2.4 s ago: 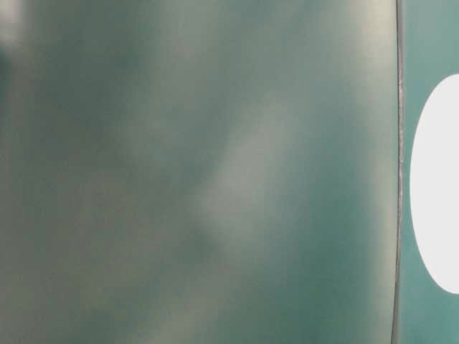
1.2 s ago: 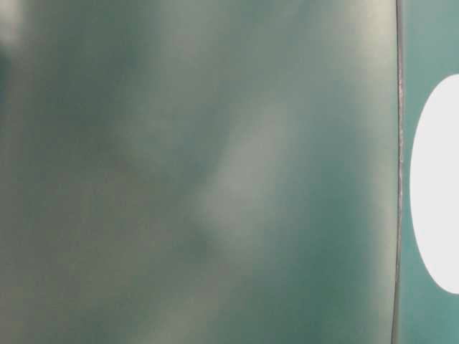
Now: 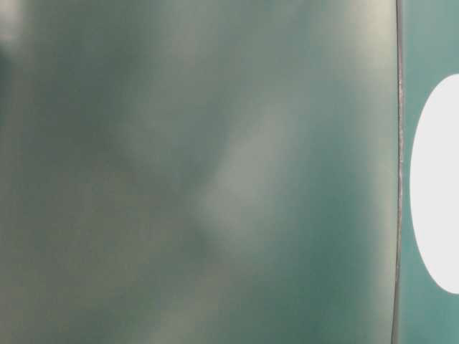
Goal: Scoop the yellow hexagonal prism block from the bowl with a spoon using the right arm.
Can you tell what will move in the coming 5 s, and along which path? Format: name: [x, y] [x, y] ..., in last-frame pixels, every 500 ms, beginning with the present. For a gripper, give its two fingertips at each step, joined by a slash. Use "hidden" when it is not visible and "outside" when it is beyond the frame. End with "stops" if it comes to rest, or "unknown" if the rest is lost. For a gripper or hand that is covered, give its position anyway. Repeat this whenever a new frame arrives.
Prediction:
red plastic spoon: hidden hidden hidden hidden hidden hidden [455, 47] [381, 49] [364, 76] [357, 70] [361, 70]
robot's right gripper: outside outside outside outside outside outside outside outside [333, 5]/[331, 19] [312, 21]/[317, 34] [314, 34]/[320, 49]

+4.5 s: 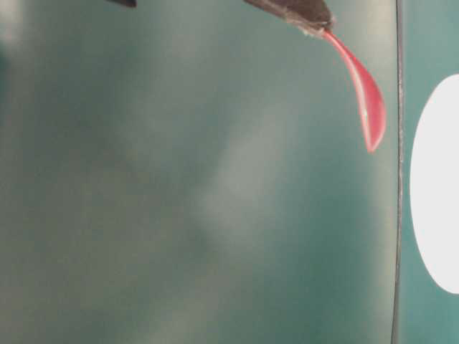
red plastic spoon: [357, 70] [361, 70] [379, 85] [405, 94] [427, 97] [445, 110] [450, 132] [446, 146] [381, 175] [327, 170] [356, 118]
robot's right gripper: [313, 21]/[317, 34] [314, 34]/[320, 49] [338, 64]/[342, 71] [373, 79]/[371, 85] [411, 91]/[404, 95] [439, 107]/[427, 109] [449, 132]/[436, 130] [451, 155]/[436, 150] [395, 166]/[387, 160] [303, 133]/[307, 132] [330, 66]/[337, 64]

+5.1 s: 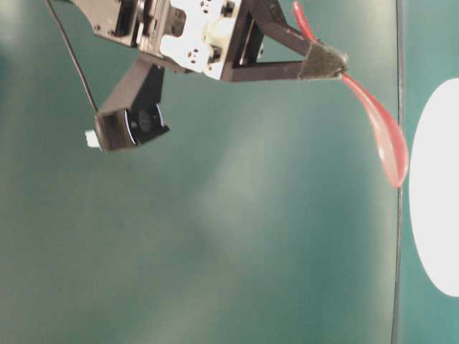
red plastic spoon: [364, 105] [379, 85] [405, 85] [413, 84] [422, 83] [429, 84] [429, 102] [418, 143] [408, 185] [363, 192] [310, 119]
robot's right gripper: [338, 60]/[344, 56] [341, 49]/[341, 42] [371, 56]/[366, 47] [402, 62]/[393, 52] [402, 68]/[393, 57] [416, 72]/[406, 62] [441, 82]/[428, 70] [446, 124]/[435, 109] [401, 176]/[395, 158] [342, 160]/[340, 147] [259, 84]/[264, 76]

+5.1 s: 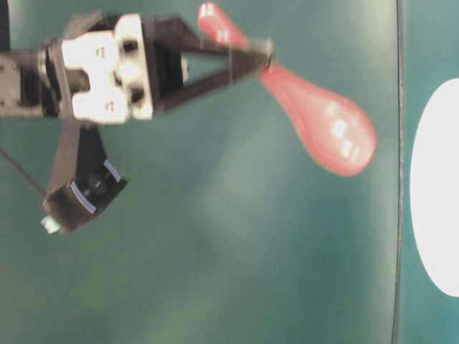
red plastic spoon: [300, 100] [368, 32] [416, 29] [453, 19] hidden hidden hidden hidden hidden hidden hidden
robot's right gripper: [259, 57]/[263, 51] outside outside outside outside outside outside outside outside outside outside

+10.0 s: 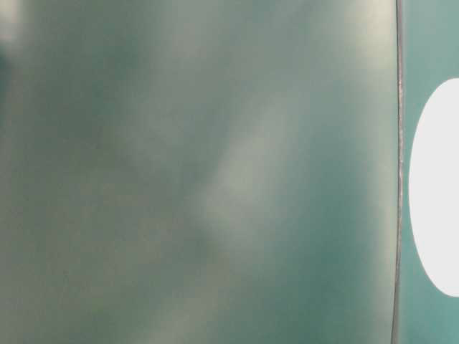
red plastic spoon: hidden [435, 46] [386, 80] [346, 94] [318, 109] [347, 111] [379, 104] [399, 115] [419, 119] [438, 120] [448, 126]
robot's right gripper: outside outside [358, 3]/[349, 18] [324, 51]/[329, 57] [268, 84]/[287, 85] [303, 89]/[317, 83] [334, 94]/[335, 96] [369, 106]/[365, 106] [389, 122]/[382, 120] [421, 121]/[410, 120] [433, 144]/[420, 139]

